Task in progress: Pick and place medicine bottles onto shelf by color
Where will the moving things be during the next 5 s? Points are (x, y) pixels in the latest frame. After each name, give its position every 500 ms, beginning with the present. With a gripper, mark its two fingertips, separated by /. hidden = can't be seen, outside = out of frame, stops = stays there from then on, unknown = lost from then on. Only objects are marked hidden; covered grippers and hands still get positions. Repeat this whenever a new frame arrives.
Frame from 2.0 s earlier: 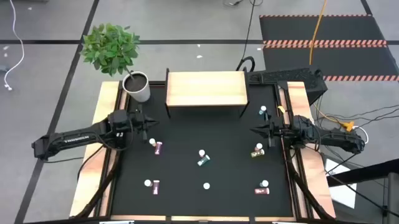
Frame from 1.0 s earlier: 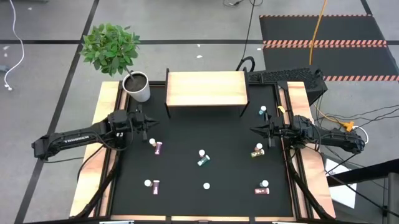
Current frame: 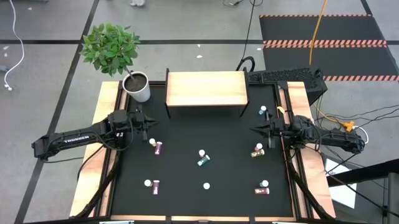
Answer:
left gripper: (160, 123)/(160, 121) (159, 119)/(159, 118) (158, 116)/(158, 114) (150, 111)/(149, 108) (147, 114)/(146, 111) (135, 110)/(135, 107) (140, 111)/(140, 108) (148, 112)/(148, 110) (145, 104)/(144, 101) (133, 101)/(131, 97) (136, 100)/(135, 95)
right gripper: (249, 129)/(249, 128) (252, 120)/(252, 119) (254, 113)/(254, 111) (256, 111)/(257, 110) (254, 115)/(255, 114) (251, 116)/(251, 114) (250, 110)/(251, 109) (253, 105)/(254, 103) (250, 112)/(251, 111) (248, 108)/(249, 106) (244, 113)/(245, 110)

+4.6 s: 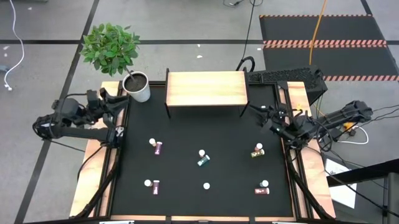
left gripper: (130, 100)/(128, 96) (137, 100)/(136, 95) (145, 99)/(144, 94) (153, 98)/(152, 93) (149, 113)/(148, 108) (147, 129)/(146, 123) (151, 141)/(150, 134) (155, 145)/(155, 137) (156, 148)/(155, 138) (154, 150)/(153, 139) (152, 152)/(152, 140)
right gripper: (247, 106)/(249, 105) (243, 114)/(244, 112) (238, 122)/(240, 119) (234, 130)/(236, 126) (222, 134)/(224, 129) (217, 134)/(218, 129) (220, 133)/(222, 127) (224, 133)/(225, 126) (224, 132)/(226, 126) stops

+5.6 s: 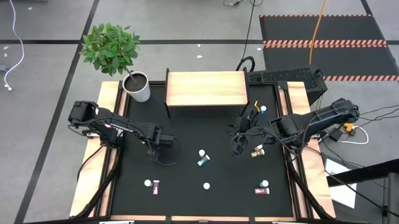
right gripper: (226, 131)/(228, 125) (225, 134)/(228, 128) (225, 134)/(228, 128) (225, 134)/(228, 128) (225, 134)/(228, 128) (226, 136)/(229, 130) (225, 139)/(227, 132) (223, 140)/(225, 134) (224, 140)/(225, 134) (224, 142)/(225, 136) (221, 143)/(222, 137)

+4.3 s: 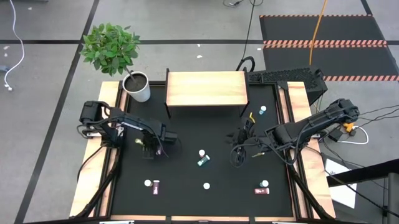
yellow medicine bottle with white cap: (141, 142) (142, 143) (142, 144) (147, 144) (161, 128) (175, 111) (188, 103) (196, 106) stops
left gripper: (144, 147)/(147, 141) (145, 147)/(147, 141) (147, 147)/(148, 141) (150, 146)/(150, 141) (162, 128)/(162, 122) (175, 110)/(174, 103) (186, 102)/(186, 95) (194, 104)/(194, 98) (193, 104)/(193, 98) (194, 104)/(194, 98) (195, 108)/(193, 100)
right gripper: (224, 141)/(226, 135) (222, 143)/(223, 137) (219, 144)/(221, 138) (222, 141)/(223, 135) (214, 138)/(214, 131) (205, 134)/(206, 126) (203, 113)/(203, 105) (201, 110)/(200, 101) (201, 108)/(200, 102) (200, 110)/(200, 104) (199, 111)/(200, 105)

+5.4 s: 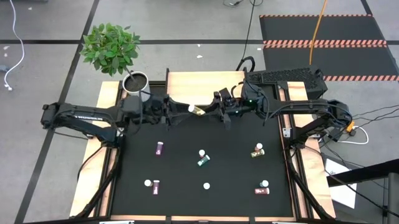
left gripper: (191, 114)/(191, 105) (190, 121)/(190, 108) (191, 120)/(190, 107) (191, 116)/(191, 108) (193, 117)/(193, 107) (195, 116)/(195, 105) (196, 113)/(196, 106) (196, 112)/(196, 105) (192, 104)/(192, 98) (191, 86)/(189, 80) (183, 74)/(180, 70)
right gripper: (201, 116)/(201, 110) (201, 120)/(201, 114) (201, 120)/(201, 114) (201, 120)/(201, 113) (201, 119)/(201, 113) (201, 119)/(201, 113) (201, 117)/(201, 111) (202, 117)/(202, 108) (211, 111)/(211, 103) (228, 109)/(229, 101) (234, 112)/(236, 105)

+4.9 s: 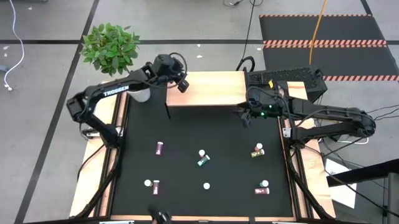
left gripper: (185, 75)/(181, 70) (179, 72)/(175, 67) (181, 70)/(176, 65) (181, 71)/(175, 67) (181, 72)/(175, 68) (182, 71)/(174, 65) (180, 77)/(172, 70) (173, 96)/(168, 88) (165, 116)/(163, 106) (158, 131)/(157, 121) (151, 146)/(151, 135)
right gripper: (234, 112)/(236, 105) (234, 113)/(238, 108) (233, 111)/(237, 106) (233, 111)/(237, 106) (233, 111)/(237, 106) (233, 111)/(237, 106) (231, 112)/(234, 107) (224, 114)/(228, 108) (218, 116)/(221, 110) (210, 122)/(213, 115) (201, 128)/(206, 121)

